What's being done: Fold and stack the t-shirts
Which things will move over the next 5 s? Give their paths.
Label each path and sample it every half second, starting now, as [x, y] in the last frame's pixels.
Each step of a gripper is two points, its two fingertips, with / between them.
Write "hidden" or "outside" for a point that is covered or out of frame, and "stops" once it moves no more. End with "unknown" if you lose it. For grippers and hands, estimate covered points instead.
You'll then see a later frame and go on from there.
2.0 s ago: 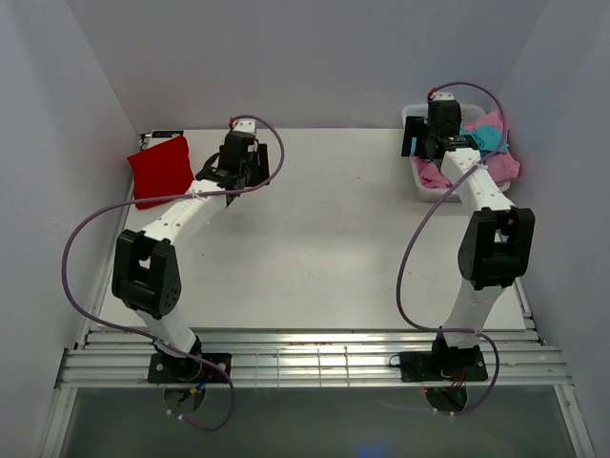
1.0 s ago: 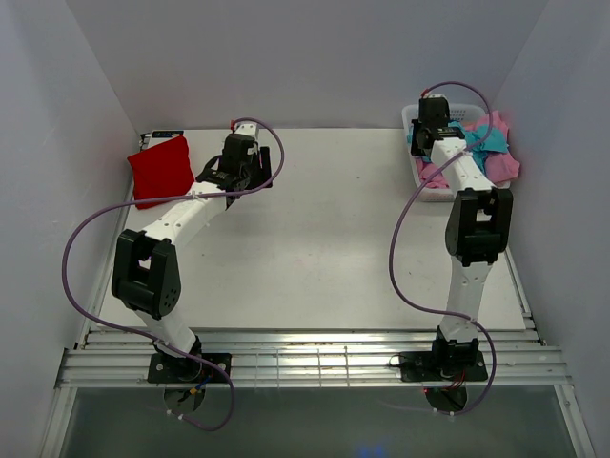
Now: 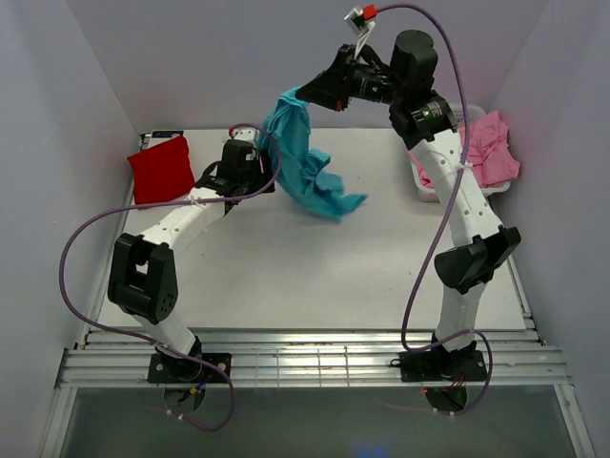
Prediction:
teal t-shirt: [305, 165] [278, 214] [308, 230] [332, 237] [333, 237] [334, 237] [334, 237] [335, 236] [338, 235] [340, 235] [346, 229]
robot's left gripper: [251, 184]/[273, 182] [247, 180]/[270, 178] [244, 189]/[265, 187] [227, 214]/[247, 210] [202, 195]/[229, 186] [200, 193]/[227, 182] [205, 194]/[231, 185] [205, 195]/[232, 185] [204, 194]/[231, 184] [197, 191]/[224, 179] [193, 190]/[219, 178]
robot's right gripper: [297, 91]/[297, 91] [339, 134]/[339, 134] [423, 197]/[425, 197] [353, 202]/[372, 197] [275, 256]/[286, 245] [251, 259]/[262, 245] [240, 280]/[248, 265] [235, 274]/[243, 259] [235, 261]/[235, 261] [252, 238]/[252, 238] [282, 121]/[282, 121]

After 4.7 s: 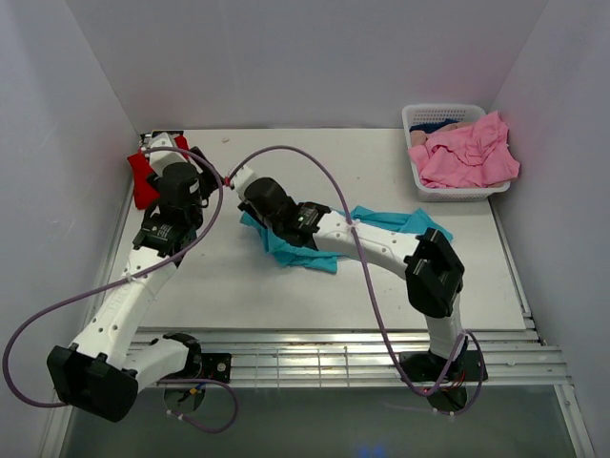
teal t-shirt: [341, 233] [349, 226] [356, 222] [363, 226] [371, 226] [374, 226] [374, 226] [346, 220] [311, 205] [270, 169] [313, 225]
robot's left gripper: [187, 180]/[213, 166] [199, 190]/[223, 179] [211, 195]/[234, 186] [215, 197]/[240, 188] [218, 199]/[243, 191] [219, 200]/[243, 192] [219, 200]/[244, 192] [218, 198]/[243, 190] [193, 191]/[218, 179] [199, 191]/[222, 180] [223, 204]/[246, 198]
robot's right gripper: [262, 203]/[262, 203] [328, 93]/[328, 93] [438, 138]/[439, 138] [332, 165]/[350, 157] [287, 215]/[299, 206] [281, 243]/[292, 232] [282, 242]/[291, 232] [278, 237]/[278, 237] [259, 141]/[259, 141] [349, 98]/[349, 98] [395, 173]/[395, 173]

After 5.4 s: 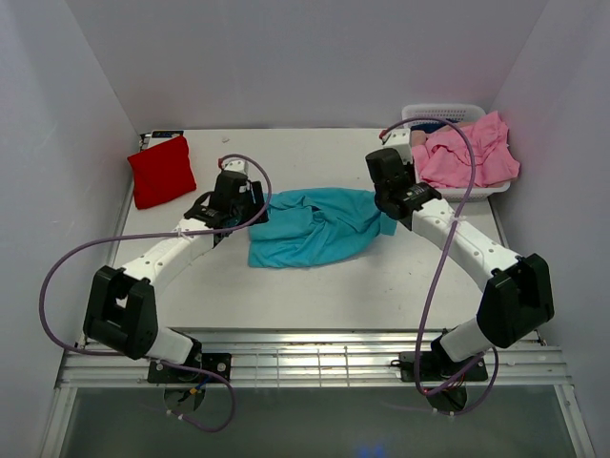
teal t-shirt: [313, 225] [327, 231] [330, 232] [330, 232] [330, 232] [327, 231] [325, 230] [323, 229] [322, 226] [318, 220] [319, 225]
robot's left gripper: [244, 216]/[266, 213] [258, 226]/[279, 224] [271, 226]/[291, 225] [259, 219]/[281, 216] [248, 222]/[269, 219] [255, 219]/[259, 219] [248, 217]/[250, 217] [248, 217]/[250, 217] [232, 206]/[234, 206] [209, 189]/[210, 188] [206, 195]/[207, 194]
robot's right gripper: [409, 182]/[409, 182] [416, 209]/[429, 208] [366, 198]/[380, 195] [323, 202]/[333, 198] [318, 201]/[327, 197] [320, 210]/[329, 206] [312, 207]/[323, 202] [298, 208]/[307, 204] [316, 196]/[316, 196] [370, 181]/[370, 181] [392, 204]/[412, 199]

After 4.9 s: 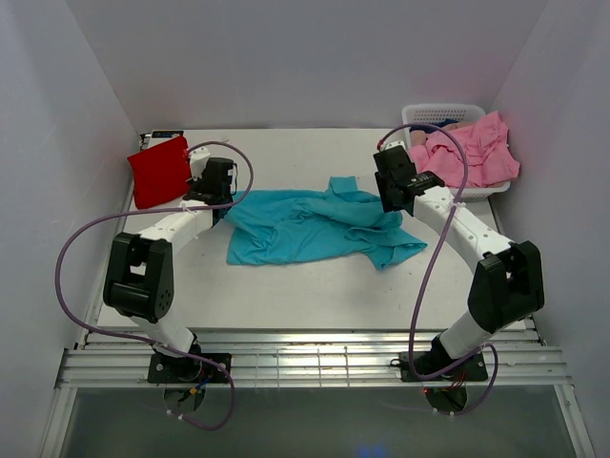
robot's left gripper: [206, 194]/[207, 193] [201, 214]/[220, 207] [200, 213]/[220, 206] [194, 214]/[213, 206] [195, 214]/[214, 206] [197, 214]/[217, 206] [198, 215]/[217, 207] [198, 215]/[217, 207] [198, 215]/[217, 207] [198, 213]/[217, 205] [194, 213]/[213, 204]
robot's right gripper: [394, 203]/[411, 199] [365, 173]/[383, 169] [358, 177]/[374, 175] [345, 188]/[359, 187] [343, 188]/[356, 186] [333, 194]/[343, 190] [336, 188]/[345, 184] [338, 192]/[345, 188] [345, 193]/[345, 193] [378, 179]/[378, 179] [397, 191]/[397, 191]

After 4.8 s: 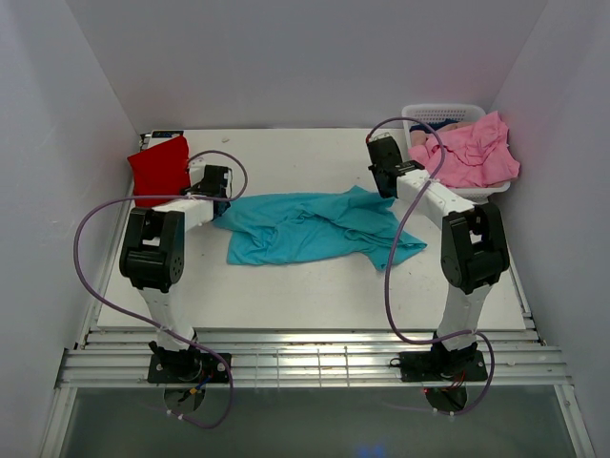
teal t-shirt: [320, 227] [320, 225] [320, 225] [320, 225] [322, 211] [326, 149] [321, 144] [345, 174] [351, 189] [329, 139] [332, 145]
robot's left gripper: [194, 213]/[214, 205] [203, 201]/[219, 193] [207, 200]/[221, 192] [218, 192]/[220, 191] [219, 180]/[219, 180] [213, 87]/[213, 87] [197, 72]/[197, 72] [189, 85]/[189, 85] [213, 87]/[213, 87] [212, 52]/[212, 52] [199, 75]/[199, 75]
robot's right gripper: [396, 189]/[396, 189] [398, 191]/[398, 191] [398, 191]/[398, 191] [398, 192]/[398, 192] [396, 173]/[396, 173] [442, 78]/[442, 78] [448, 80]/[448, 80] [510, 60]/[510, 60] [454, 48]/[454, 48] [444, 39]/[444, 39] [482, 40]/[482, 40]

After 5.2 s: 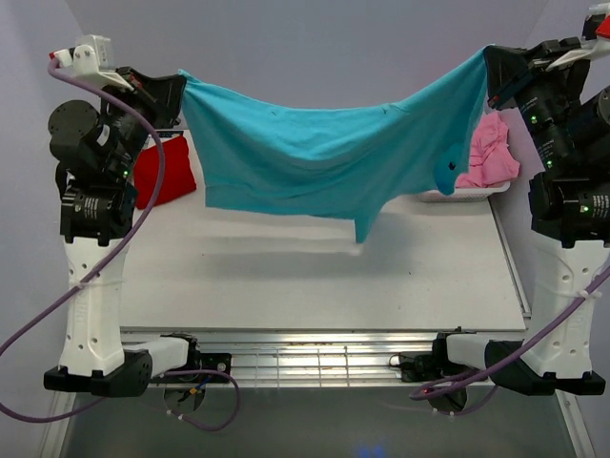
teal t-shirt: [334, 148] [341, 219] [336, 234] [329, 232] [329, 232] [326, 233] [321, 236] [320, 241] stops
robot's left gripper: [182, 75]/[182, 75] [207, 124]/[207, 124] [217, 173]/[228, 169] [212, 142]/[232, 135] [301, 169]/[301, 169] [314, 170]/[314, 170] [319, 154]/[319, 154] [322, 159]/[322, 159] [344, 165]/[344, 165] [346, 186]/[346, 186] [312, 152]/[312, 152]
robot's right gripper: [491, 44]/[491, 44] [448, 66]/[448, 66] [391, 137]/[395, 138] [394, 121]/[411, 121] [369, 201]/[369, 201] [362, 244]/[362, 244] [344, 257]/[344, 257] [342, 238]/[342, 238] [371, 196]/[371, 196] [381, 175]/[381, 175] [375, 165]/[375, 165]

